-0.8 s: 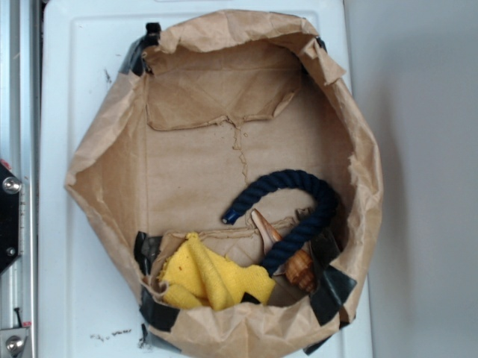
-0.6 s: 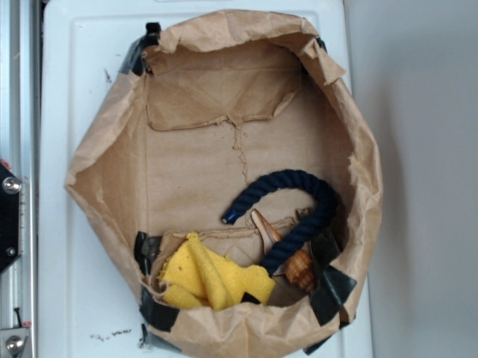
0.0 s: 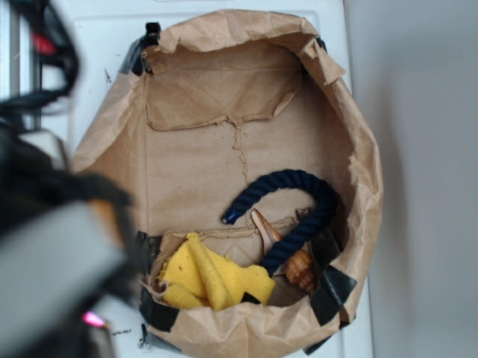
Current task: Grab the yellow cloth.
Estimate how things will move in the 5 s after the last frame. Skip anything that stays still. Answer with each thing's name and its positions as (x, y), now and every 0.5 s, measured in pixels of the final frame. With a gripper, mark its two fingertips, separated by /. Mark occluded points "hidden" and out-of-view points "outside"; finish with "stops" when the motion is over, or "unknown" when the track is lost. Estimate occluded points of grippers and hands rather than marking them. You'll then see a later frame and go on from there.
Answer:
yellow cloth: (214, 277) hidden hidden hidden (214, 277) (212, 281) (212, 280) (214, 281) (212, 286) stops
black robot gripper: (94, 321)/(90, 357) (205, 258)/(223, 316) (191, 260)/(217, 311) (177, 262)/(212, 306) (164, 265)/(206, 301) (177, 245)/(224, 287) (179, 241)/(226, 280) (189, 256)/(234, 291) (200, 278)/(225, 298) (199, 290)/(214, 301) (194, 293)/(208, 302)

